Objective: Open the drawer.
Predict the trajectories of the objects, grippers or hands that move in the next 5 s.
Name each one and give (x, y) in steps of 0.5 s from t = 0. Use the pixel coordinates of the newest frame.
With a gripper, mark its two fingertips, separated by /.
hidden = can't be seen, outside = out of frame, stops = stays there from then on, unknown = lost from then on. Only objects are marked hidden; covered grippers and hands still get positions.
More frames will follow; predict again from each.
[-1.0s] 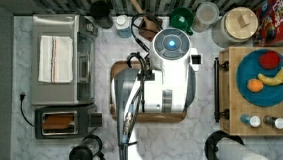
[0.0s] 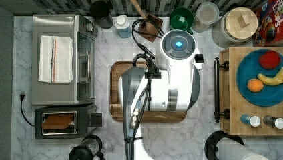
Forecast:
gripper: (175, 81)/(156, 68) (191, 78)/(170, 72) (213, 80)/(192, 76) (229, 77)/(207, 75) (225, 76)/(205, 75) (222, 77)/(202, 77) (224, 82)/(204, 82) (224, 86)/(205, 85) (221, 86)/(203, 85) stops

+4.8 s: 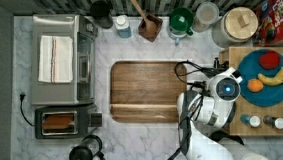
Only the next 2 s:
wooden drawer with black handle: (250, 91) (248, 91) (239, 91) (222, 91) (211, 91)
gripper: (221, 87)/(202, 84) (220, 87)/(202, 82) (205, 83)/(188, 78) (179, 81)/(162, 77) (177, 82)/(160, 77)

